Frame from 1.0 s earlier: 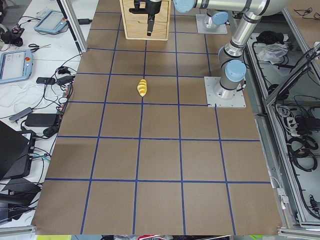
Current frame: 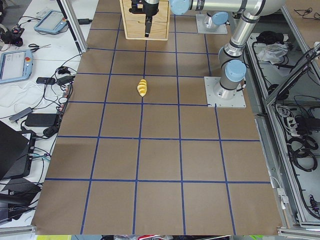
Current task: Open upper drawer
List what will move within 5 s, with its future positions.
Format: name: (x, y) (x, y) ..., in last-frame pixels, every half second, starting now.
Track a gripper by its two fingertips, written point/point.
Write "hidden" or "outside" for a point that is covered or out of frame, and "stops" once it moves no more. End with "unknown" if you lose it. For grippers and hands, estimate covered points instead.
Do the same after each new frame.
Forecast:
black gripper: (146, 37)/(147, 34) (145, 32)/(145, 30) (145, 27)/(146, 25) (145, 23)/(147, 22) (146, 23)/(148, 21) (147, 22)/(149, 21) (147, 23)/(149, 22) (146, 24)/(148, 23) (146, 25)/(147, 25) (145, 27)/(146, 26) (144, 29)/(145, 28)

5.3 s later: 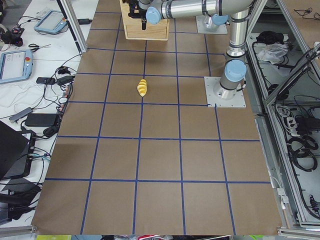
wooden drawer with black handle: (145, 8) (145, 11) (145, 14) (145, 16) stops
black gripper: (143, 30)/(145, 29) (143, 33)/(144, 32) (143, 36)/(144, 35) (142, 39)/(143, 38) (142, 40)/(143, 39) (143, 39)/(144, 38) (145, 37)/(146, 36) (148, 36)/(148, 34) (150, 35)/(151, 33) stops

